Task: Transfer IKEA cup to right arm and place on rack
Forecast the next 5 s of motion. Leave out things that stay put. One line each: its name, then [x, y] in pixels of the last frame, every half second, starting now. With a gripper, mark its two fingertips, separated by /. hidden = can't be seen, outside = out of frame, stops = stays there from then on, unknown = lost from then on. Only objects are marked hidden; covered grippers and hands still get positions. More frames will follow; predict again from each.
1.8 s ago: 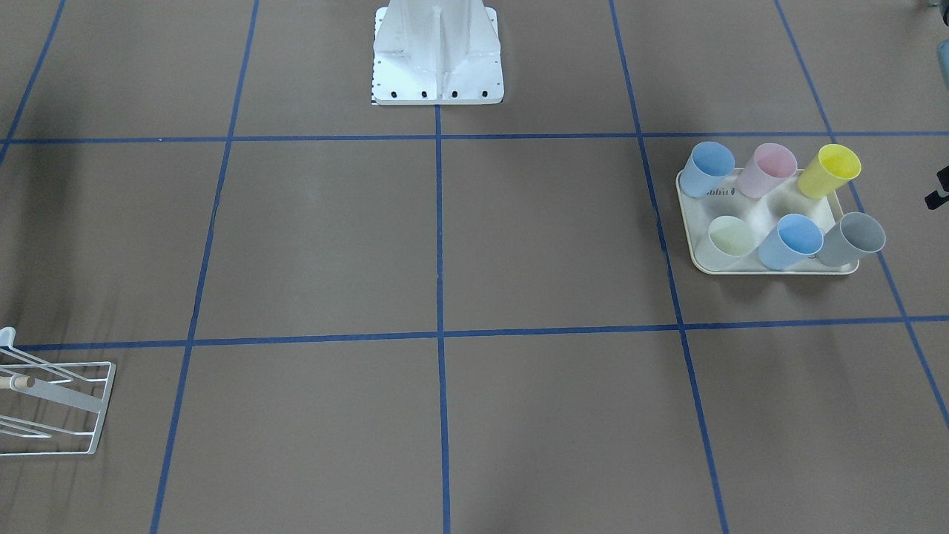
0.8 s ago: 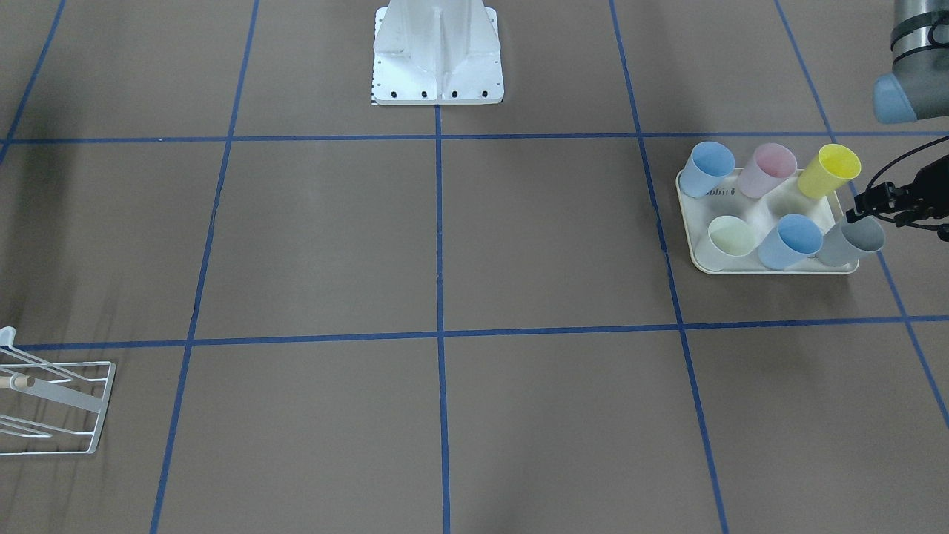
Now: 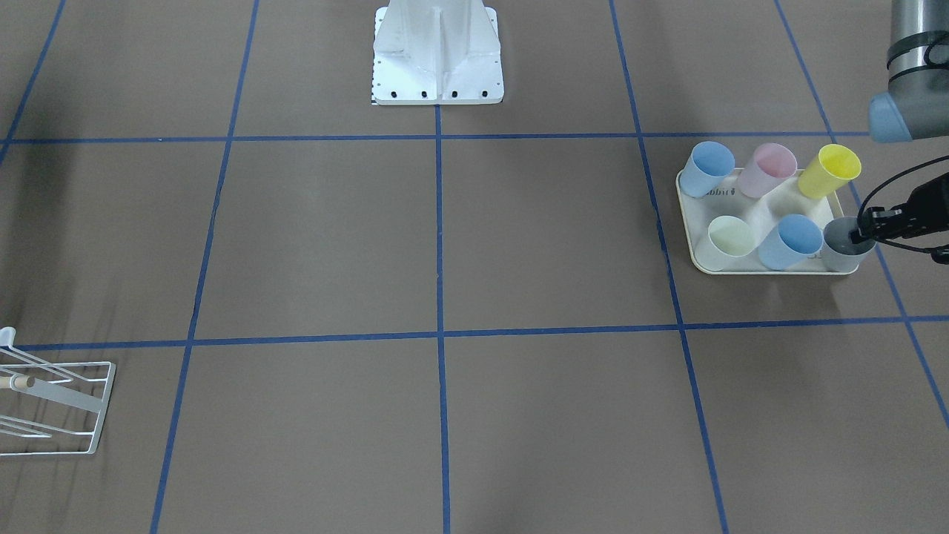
grey cup: [845, 243] [857, 243] [859, 224] [831, 203] [702, 187] [618, 170] [535, 153] [452, 136] [433, 101] [414, 66] [396, 70]
robot's left gripper: [869, 240]/[851, 239] [874, 242]/[872, 242] [912, 228]/[910, 228] [856, 191]/[855, 192] [718, 180]/[716, 180] [584, 182]/[583, 183] [503, 176]/[503, 176] [466, 130]/[466, 129] [440, 75]/[441, 75] [425, 55]/[425, 55] [413, 44]/[414, 44]
robot's right gripper: outside outside outside outside [19, 261]/outside [151, 269]/[99, 272] [278, 226]/[246, 239] [298, 149]/[288, 186] [337, 70]/[347, 121] [369, 43]/[381, 97] [386, 38]/[397, 89]

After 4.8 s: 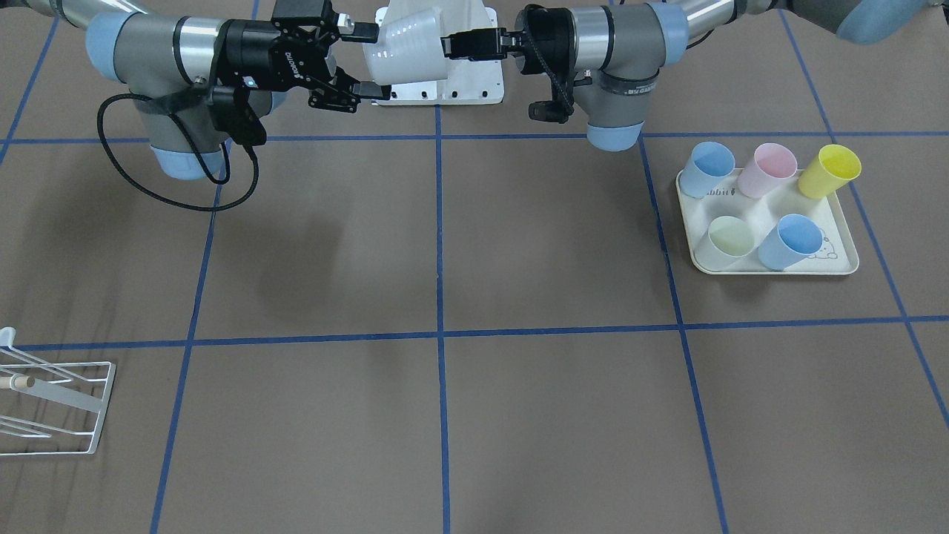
grey cup: [405, 47] [386, 93] [367, 139] [348, 185] [199, 295] [111, 312] [41, 304] [9, 309] [8, 322] [7, 336] [32, 349]
robot's left gripper: [419, 48]/[419, 48] [412, 45]/[412, 45] [423, 62]/[430, 58] [483, 126]/[500, 112] [545, 214]/[535, 198] [671, 284]/[637, 275] [756, 290]/[710, 283] [762, 287]/[714, 280] [760, 285]/[713, 277] [763, 283]/[715, 275] [808, 283]/[758, 279]
robot's right gripper: [380, 38]/[391, 92] [389, 39]/[399, 87] [388, 49]/[397, 87] [346, 180]/[338, 212] [213, 310]/[176, 329] [51, 320]/outside [10, 306]/outside [5, 306]/outside [5, 321]/outside [5, 340]/outside [8, 346]/outside

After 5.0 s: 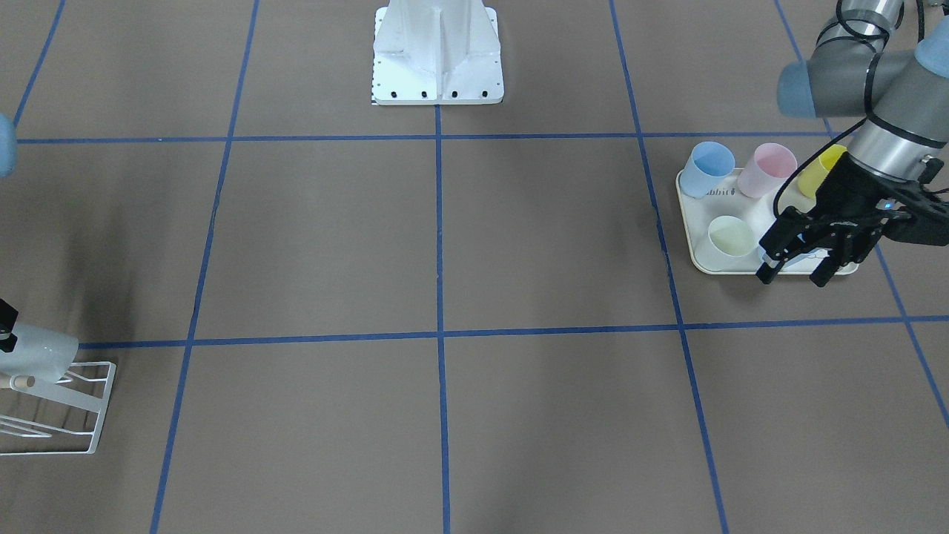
blue cup: [790, 242] [790, 242] [788, 240] [783, 233] [777, 226] [776, 225] [771, 234] [653, 194] [534, 154] [442, 108] [409, 59]
robot's left gripper: [813, 283]/[763, 280] [859, 262]/[805, 262] [855, 223]/[804, 225] [835, 225]/[793, 226] [808, 232]/[794, 232] [795, 219]/[793, 219] [794, 232]/[793, 233] [665, 216]/[664, 216] [520, 172]/[519, 172] [458, 107]/[457, 106] [423, 56]/[423, 55]
robot's right gripper: [9, 346]/outside [17, 349]/outside [42, 342]/outside [68, 335]/outside [77, 331]/[5, 339] [133, 307]/[67, 312] [275, 257]/[217, 261] [368, 198]/[317, 211] [370, 133]/[345, 166] [350, 98]/[347, 143] [376, 46]/[383, 100]

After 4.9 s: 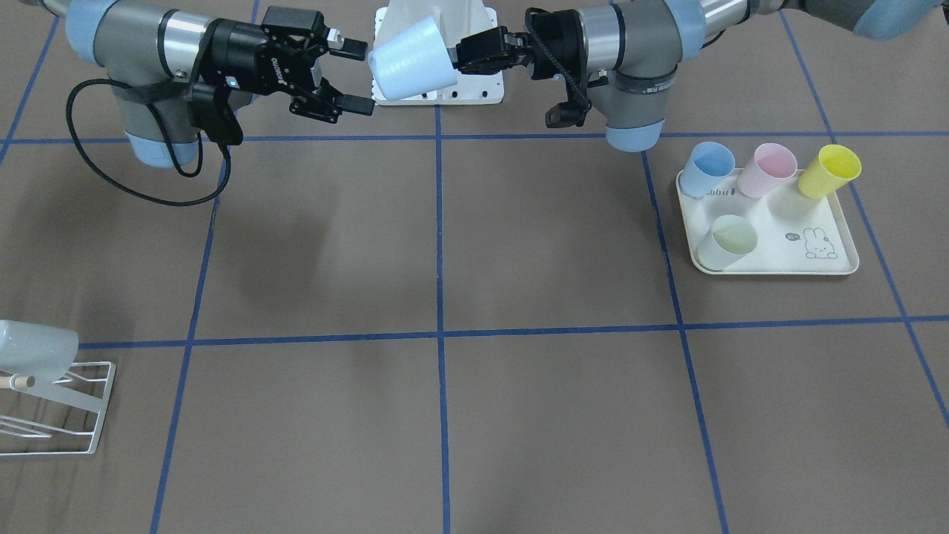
blue cup: [411, 61] [405, 54] [399, 48] [348, 96] [247, 204] [147, 311] hidden hidden hidden hidden hidden
robot's left gripper: [427, 63]/[427, 63] [415, 45]/[415, 44] [414, 45]/[415, 42] [453, 82]/[462, 61] [532, 172]/[529, 149] [627, 251]/[603, 238] [727, 289]/[685, 286] [808, 280]/[753, 282] [816, 275]/[760, 277] stops
robot's right gripper: [368, 58]/[374, 109] [391, 29]/[400, 82] [396, 33]/[404, 74] [365, 82]/[371, 122] [290, 223]/[277, 254] [158, 307]/[127, 330] [19, 316]/outside outside outside outside outside

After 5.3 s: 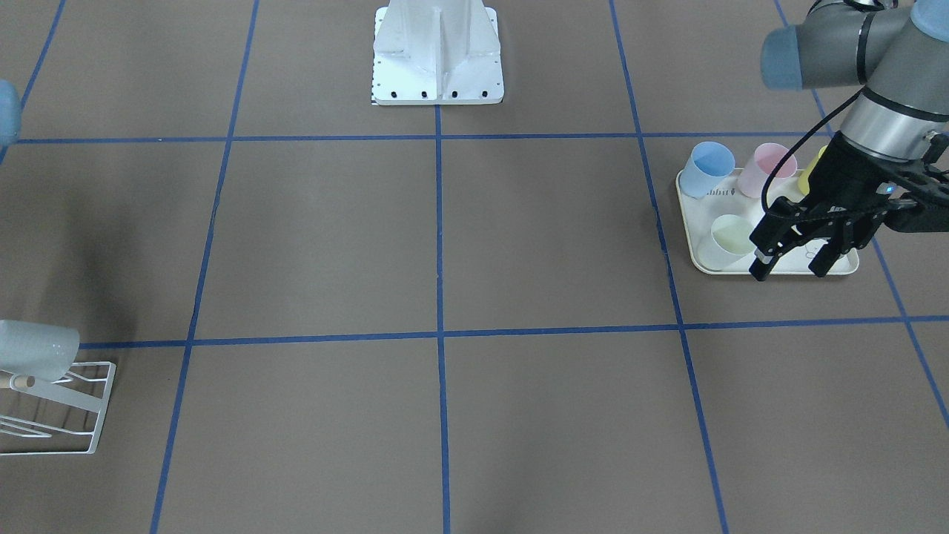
pale cream cup: [727, 242] [727, 242] [727, 242] [727, 242] [727, 242] [727, 242] [727, 242] [726, 242] [718, 237] [709, 232] [656, 212]
yellow cup: [829, 171] [829, 171] [829, 171] [829, 171] [829, 171] [829, 171] [829, 171] [829, 171] [823, 178] [817, 185] [814, 188]
robot's left gripper: [813, 273]/[758, 276] [812, 274]/[757, 276] [811, 273]/[756, 276] [811, 273]/[756, 275] [817, 273]/[761, 275] [857, 260]/[798, 260] [852, 248]/[798, 250] [797, 244]/[759, 244] [765, 239]/[733, 238] [736, 231]/[732, 231] [695, 235]/[693, 235]
robot's right gripper: outside outside outside outside outside [1, 340]/outside [28, 340]/outside [42, 338]/outside [45, 338]/outside [59, 322]/outside [80, 271]/[9, 285]

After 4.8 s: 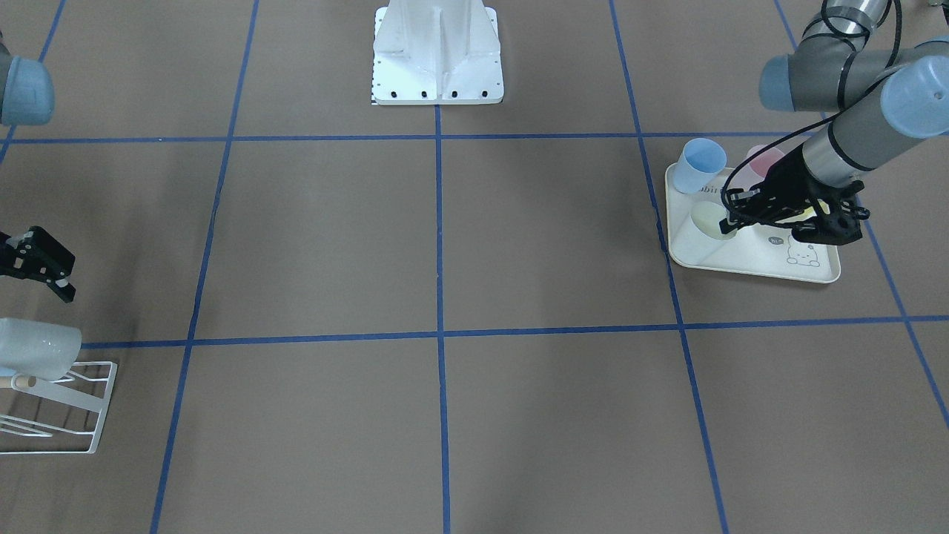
pale cream cup: [704, 230] [606, 193] [507, 157] [408, 120] [386, 84] [374, 54] [374, 46] [374, 37] [367, 40] [329, 100] [290, 159]
robot's left gripper: [723, 230]/[722, 230] [656, 229]/[654, 229] [528, 184]/[526, 184] [430, 119]/[428, 119] [394, 67]/[393, 66] [402, 65]/[401, 64] [411, 60]/[411, 59] [402, 44]/[402, 43] [396, 35]/[395, 34] [397, 40]/[397, 34] [455, 110]/[462, 86]
robot's right gripper: [69, 296]/outside [103, 251]/[37, 264] [183, 212]/[134, 229] [220, 164]/[194, 193] [249, 108]/[243, 155] [310, 38]/[319, 94] [348, 6]/[363, 64] [353, 14]/[368, 71] [363, 22]/[374, 65] [363, 23]/[373, 63] [329, 92]/[333, 131]

